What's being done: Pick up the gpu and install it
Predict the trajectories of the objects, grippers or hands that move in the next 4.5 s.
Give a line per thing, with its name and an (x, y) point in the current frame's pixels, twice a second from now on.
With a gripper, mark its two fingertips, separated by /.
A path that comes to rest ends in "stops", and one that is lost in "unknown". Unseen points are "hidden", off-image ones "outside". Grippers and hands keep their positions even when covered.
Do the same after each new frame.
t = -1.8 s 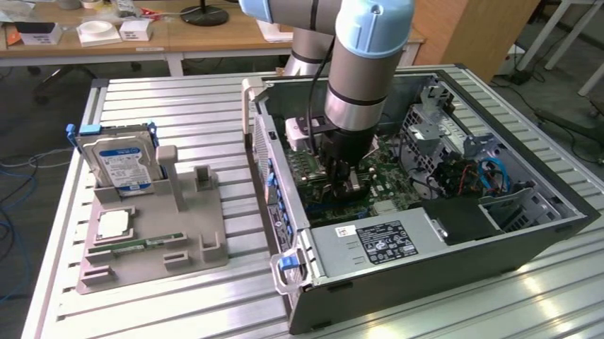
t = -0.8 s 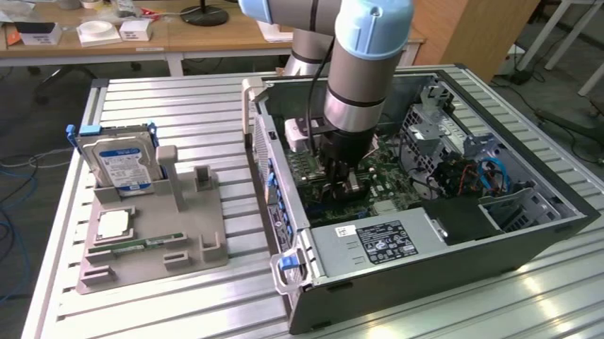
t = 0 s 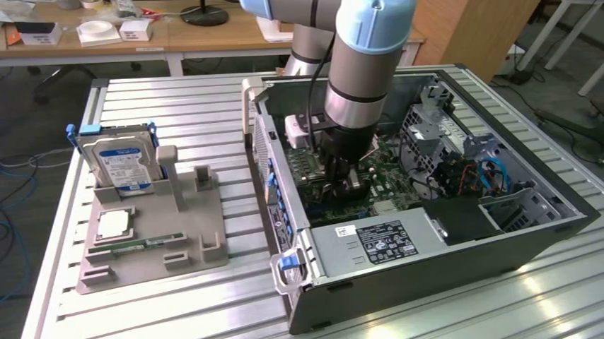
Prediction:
gripper: (330, 190)/(334, 201) (330, 189)/(335, 199) (331, 188)/(335, 198) (331, 186)/(336, 196) (332, 184)/(336, 194) (332, 182)/(337, 192) (333, 180)/(338, 190) (333, 179)/(338, 189) (333, 179)/(338, 189) (335, 184)/(336, 184)

